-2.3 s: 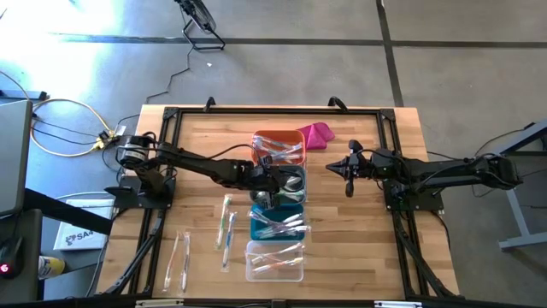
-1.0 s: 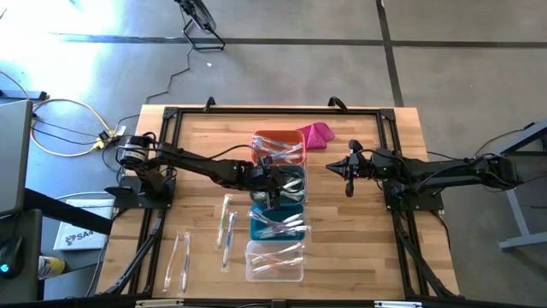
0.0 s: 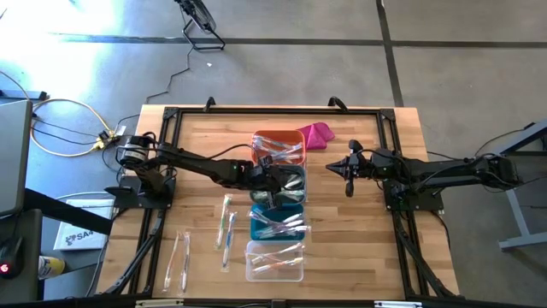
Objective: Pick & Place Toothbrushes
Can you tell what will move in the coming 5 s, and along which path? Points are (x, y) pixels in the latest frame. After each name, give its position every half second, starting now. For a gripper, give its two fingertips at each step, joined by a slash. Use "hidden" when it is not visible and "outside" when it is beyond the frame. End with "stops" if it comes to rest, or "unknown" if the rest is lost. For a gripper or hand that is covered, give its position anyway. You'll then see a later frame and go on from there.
robot's left gripper: (286, 183)/(286, 184) (287, 182)/(287, 183) (289, 182)/(290, 183) (290, 181)/(290, 182) (287, 181)/(287, 182) (265, 182)/(265, 183) (238, 201)/(238, 202) (231, 217)/(231, 218) (237, 223)/(237, 224) stops

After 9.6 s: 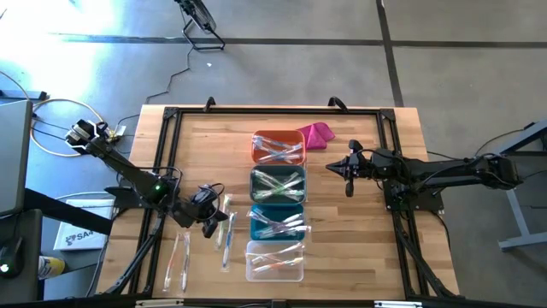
wrapped green toothbrush: (223, 222) (223, 222) (223, 222) (223, 221) (223, 221) (224, 220) (222, 218) (219, 215) (216, 211) (221, 203) (238, 187)
robot's left gripper: (228, 217)/(228, 217) (229, 217)/(229, 217) (224, 220)/(224, 220) (219, 217)/(221, 219) (219, 215)/(226, 221) (218, 215)/(225, 221) (218, 213)/(225, 219) (219, 216)/(223, 218) (218, 216)/(218, 216) (211, 203)/(212, 204) (224, 182)/(224, 182)

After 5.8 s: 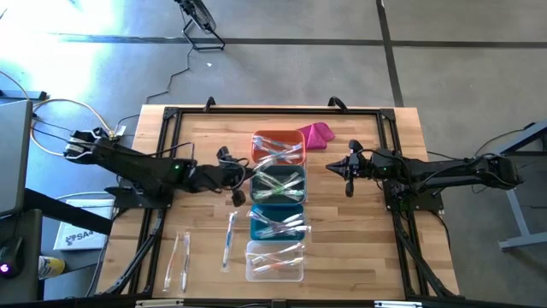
wrapped green toothbrush: (266, 163) (269, 178) (272, 182) (275, 183) (278, 184) stops
robot's left gripper: (254, 170)/(255, 171) (271, 177)/(271, 178) (278, 180)/(278, 181) (279, 180)/(279, 181) (279, 182)/(280, 182) (274, 177)/(277, 184) (276, 175)/(279, 182) (267, 179)/(269, 187) (250, 192)/(253, 200) (256, 208)/(258, 216) (255, 218)/(257, 226)

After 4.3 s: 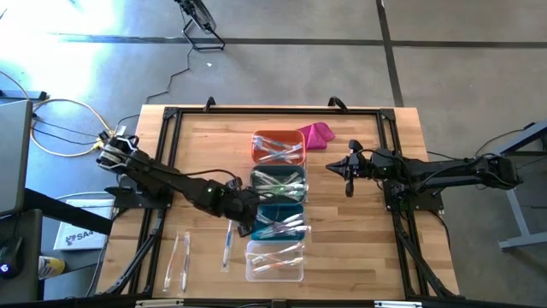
wrapped blue toothbrush: (229, 241) (229, 241) (229, 241) (229, 241) (229, 241) (229, 240) (229, 239) (227, 234) (219, 234) (208, 224) (233, 200)
robot's left gripper: (253, 201)/(255, 209) (254, 218)/(256, 226) (257, 218)/(259, 226) (236, 217)/(242, 223) (225, 213)/(232, 217) (230, 216)/(236, 220) (229, 216)/(235, 220) (229, 216)/(233, 219) (227, 218)/(227, 218) (220, 207)/(221, 208) (235, 181)/(235, 181)

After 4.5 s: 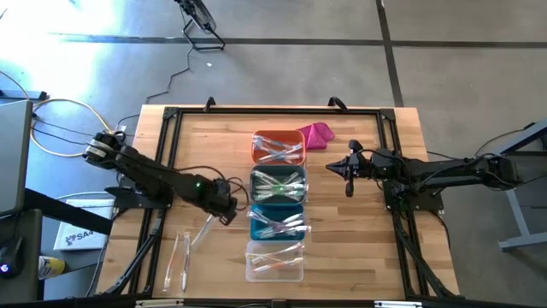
wrapped blue toothbrush: (208, 224) (233, 200) (258, 176) (273, 167) (282, 168) (289, 169) (289, 169) (287, 170) (284, 171) stops
robot's left gripper: (220, 207)/(221, 208) (235, 181)/(235, 181) (271, 152)/(271, 154) (294, 155)/(294, 156) (298, 157)/(298, 158) (299, 157)/(299, 158) (299, 157)/(299, 158) (299, 157)/(299, 159) (299, 159)/(299, 161) stops
robot's right gripper: (326, 167)/(326, 167) (326, 167)/(326, 167) (326, 167)/(326, 166) (324, 171)/(324, 170) (313, 173)/(313, 169) (291, 176)/(291, 166) (278, 184)/(278, 174) (278, 181)/(277, 176) stops

